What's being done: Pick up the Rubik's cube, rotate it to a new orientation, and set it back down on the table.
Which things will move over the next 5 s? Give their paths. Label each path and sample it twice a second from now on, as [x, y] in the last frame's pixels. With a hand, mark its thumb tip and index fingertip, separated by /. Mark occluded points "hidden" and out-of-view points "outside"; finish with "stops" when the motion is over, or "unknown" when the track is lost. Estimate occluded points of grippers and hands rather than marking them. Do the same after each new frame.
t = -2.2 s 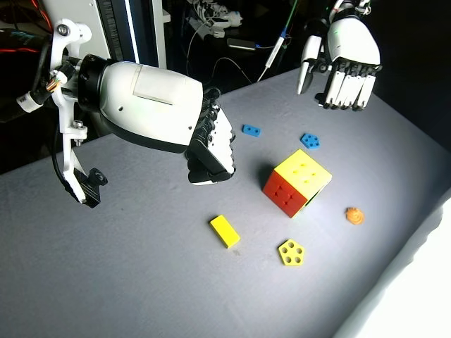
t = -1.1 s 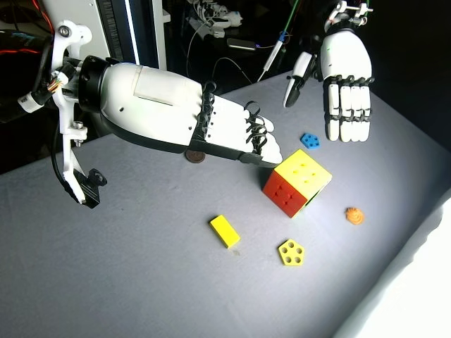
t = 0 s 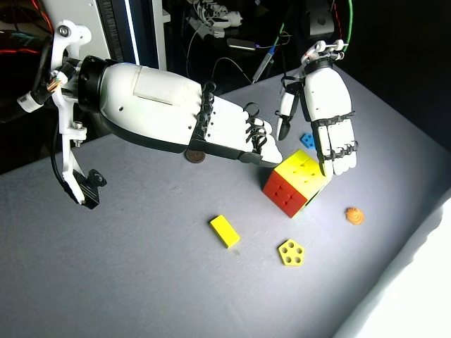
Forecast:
Rubik's cube: [297, 183] [297, 183] [297, 183] [297, 183] [297, 183] [295, 181] [293, 179] [293, 168] [292, 153] [285, 148] [287, 148]
left robot hand: [211, 123]/[271, 131] [211, 123]/[272, 129] [211, 122]/[273, 127] [211, 122]/[272, 127] [211, 122]/[271, 127] [211, 123]/[270, 128] [210, 124]/[268, 130] [206, 126]/[267, 132] [203, 125]/[266, 132] [209, 128]/[266, 131] [221, 131]/[274, 129]
right robot hand: [280, 139]/[328, 176] [280, 147]/[328, 186] [280, 154]/[328, 196] [283, 160]/[331, 204] [283, 162]/[331, 208] [281, 161]/[326, 204] [278, 159]/[319, 198] [277, 149]/[318, 187] [277, 131]/[318, 174] [270, 122]/[310, 169] [271, 122]/[311, 169]

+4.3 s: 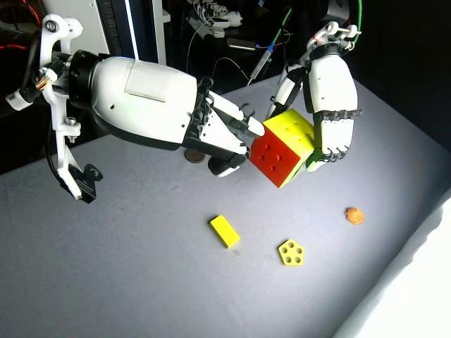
Rubik's cube: [285, 148] [286, 148] [288, 148] [289, 148] [290, 148] [294, 147] [296, 147] [295, 147] [294, 148] [289, 150] [279, 153]
left robot hand: [204, 127]/[263, 132] [217, 129]/[271, 130] [229, 132]/[279, 128] [235, 134]/[282, 126] [233, 136]/[280, 127] [233, 139]/[275, 131] [232, 145]/[269, 139] [229, 159]/[267, 158] [227, 174]/[264, 178] [224, 185]/[265, 196] [237, 176]/[281, 185]
right robot hand: [270, 122]/[310, 169] [271, 122]/[311, 169] [272, 122]/[312, 169] [273, 123]/[312, 169] [273, 123]/[312, 169] [277, 127]/[320, 168] [280, 130]/[325, 168] [279, 128]/[323, 169] [278, 127]/[321, 169] [274, 128]/[314, 171] [266, 133]/[299, 175]

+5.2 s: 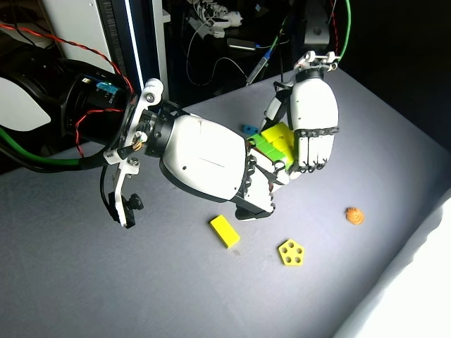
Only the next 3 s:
left robot hand: [242, 172]/[288, 181] [242, 171]/[288, 181] [241, 171]/[287, 180] [240, 170]/[286, 178] [239, 169]/[279, 177] [238, 169]/[271, 175] [237, 169]/[264, 174]
right robot hand: [262, 134]/[292, 176] [260, 137]/[292, 179] [258, 139]/[293, 183] [256, 139]/[295, 190] [268, 133]/[306, 180] [283, 126]/[318, 165] [296, 120]/[328, 154]

